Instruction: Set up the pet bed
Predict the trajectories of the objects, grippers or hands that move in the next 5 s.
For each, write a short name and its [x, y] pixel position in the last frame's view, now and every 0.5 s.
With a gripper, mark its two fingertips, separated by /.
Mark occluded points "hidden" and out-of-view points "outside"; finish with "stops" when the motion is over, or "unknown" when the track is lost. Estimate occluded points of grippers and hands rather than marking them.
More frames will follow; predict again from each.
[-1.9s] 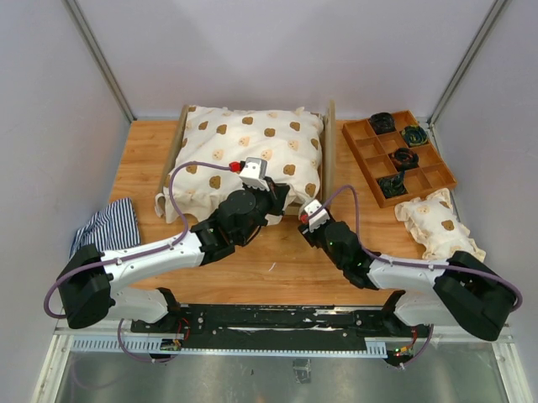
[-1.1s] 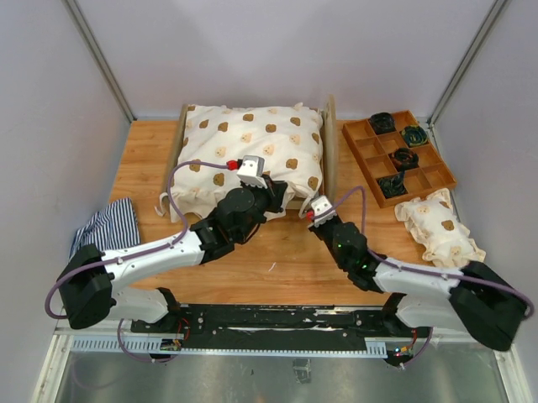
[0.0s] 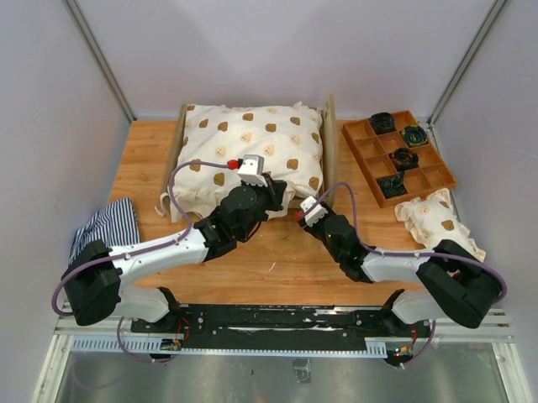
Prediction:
robot's left gripper: [285, 181]/[285, 181] [285, 181]/[285, 181] [283, 180]/[283, 180] [280, 181]/[280, 181] [275, 177]/[275, 177] [270, 171]/[270, 171] stops
robot's right gripper: [310, 214]/[319, 206] [318, 205]/[318, 205] [311, 200]/[311, 200] [310, 181]/[310, 181] [312, 167]/[312, 167] [309, 155]/[309, 155] [311, 176]/[311, 176] [311, 168]/[311, 168] [310, 166]/[310, 166] [320, 186]/[320, 186] [322, 193]/[323, 192]

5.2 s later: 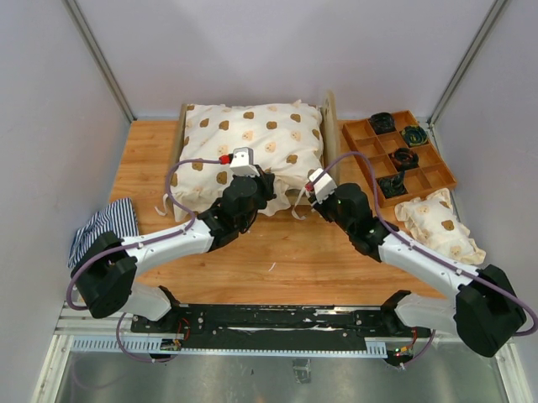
robot's right gripper: [319, 199]/[326, 193] [323, 222]/[330, 219] [317, 216]/[326, 214] [315, 204]/[324, 203] [319, 201]/[323, 202] [328, 214]/[328, 214] [333, 234]/[337, 234] [317, 203]/[324, 203] [314, 195]/[324, 195] [322, 194]/[327, 195] [320, 201]/[320, 201]

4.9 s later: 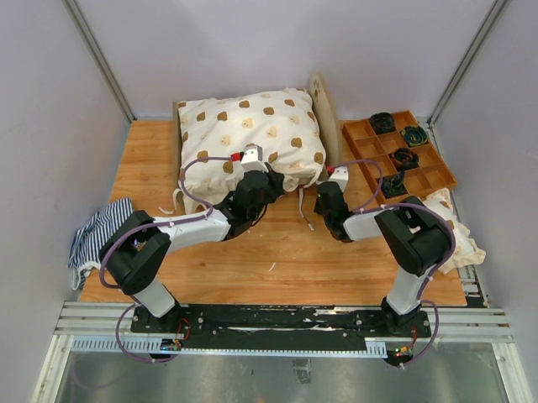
large cream bear-print cushion with ties: [250, 147] [250, 148] [252, 148] [253, 148] [253, 148] [254, 149] [253, 152] [249, 158] stops
robot's left gripper: [282, 174]/[282, 174] [285, 174]/[285, 174] [283, 172]/[283, 172] [282, 169]/[282, 169] [287, 169]/[287, 169] [272, 177]/[284, 176] [246, 204]/[258, 205] [273, 242]/[282, 246] [296, 238]/[306, 240] [309, 242]/[309, 242] [307, 231]/[307, 231]
robot's right gripper: [321, 198]/[322, 198] [320, 193]/[327, 196] [319, 187]/[327, 191] [325, 189]/[325, 189] [327, 207]/[328, 207] [323, 240]/[323, 240] [314, 247]/[314, 247] [302, 253]/[302, 253] [298, 249]/[299, 249] [301, 250]/[302, 250] [312, 247]/[321, 243]

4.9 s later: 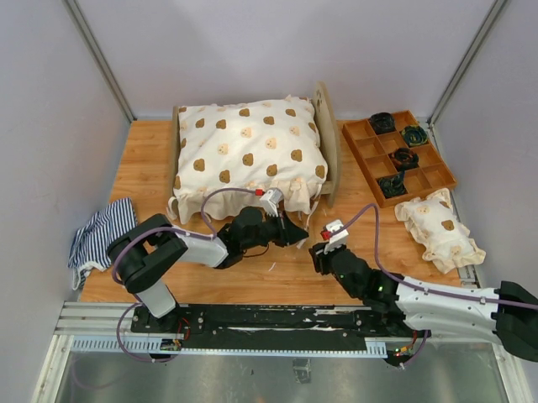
robot's left gripper: [308, 233]/[308, 233] [304, 219]/[304, 219] [302, 217]/[302, 217] [298, 217]/[301, 218] [307, 216]/[313, 226] [320, 213]/[323, 226] [322, 216]/[324, 223] [315, 209]/[315, 209] [321, 203]/[321, 203] stops
robot's right gripper: [310, 248]/[319, 243] [304, 240]/[314, 236] [304, 229]/[305, 229] [320, 225]/[320, 225] [328, 213]/[328, 213] [322, 217]/[322, 217] [320, 218]/[320, 218] [318, 209]/[328, 205] [315, 215]/[323, 207] [316, 210]/[321, 205] [319, 206]/[319, 206]

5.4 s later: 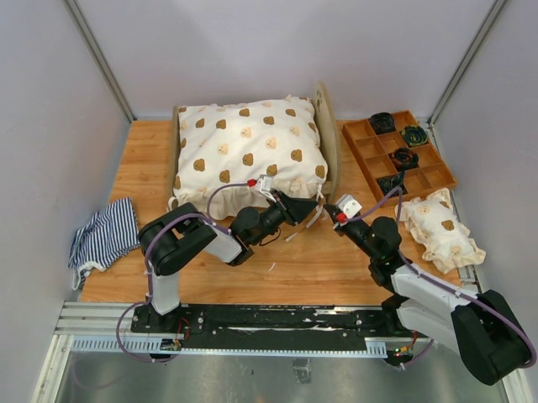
robot's left gripper: [314, 201]/[317, 202] [311, 200]/[314, 201] [300, 197]/[303, 197] [297, 195]/[301, 194] [286, 193]/[291, 192] [295, 204]/[300, 203] [298, 216]/[305, 215] [294, 197]/[297, 196] [292, 185]/[292, 185] [291, 184]/[293, 183] [282, 206]/[289, 210]
robot's right gripper: [324, 204]/[324, 204] [329, 203]/[329, 203] [330, 208]/[330, 207] [324, 198]/[324, 198] [316, 199]/[316, 199] [323, 195]/[323, 195] [319, 196]/[319, 196] [317, 198]/[317, 198] [314, 198]/[314, 198] [303, 199]/[303, 199] [303, 198]/[303, 198]

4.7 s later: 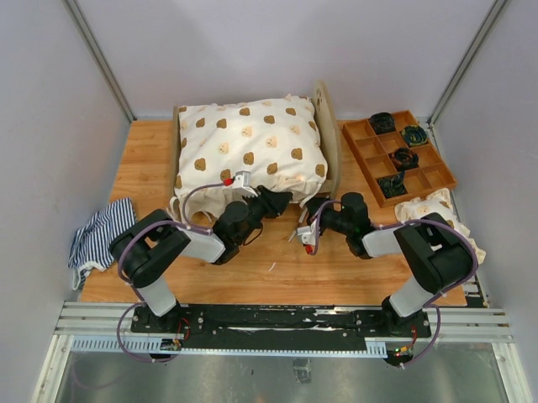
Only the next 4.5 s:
robot's left gripper: [285, 193]/[291, 192] [286, 202]/[292, 210] [292, 212]/[293, 222] [292, 199]/[294, 209] [296, 196]/[298, 204] [298, 200]/[298, 200] [299, 198]/[299, 198] [298, 198]/[298, 198] [300, 195]/[300, 195] [290, 201]/[290, 201]
robot's right gripper: [303, 199]/[303, 199] [304, 197]/[304, 197] [305, 196]/[305, 196] [307, 196]/[307, 196] [307, 196]/[307, 196] [307, 194]/[308, 192] [307, 203]/[315, 194] [300, 217]/[309, 219] [298, 213]/[301, 215] [334, 204]/[334, 204]

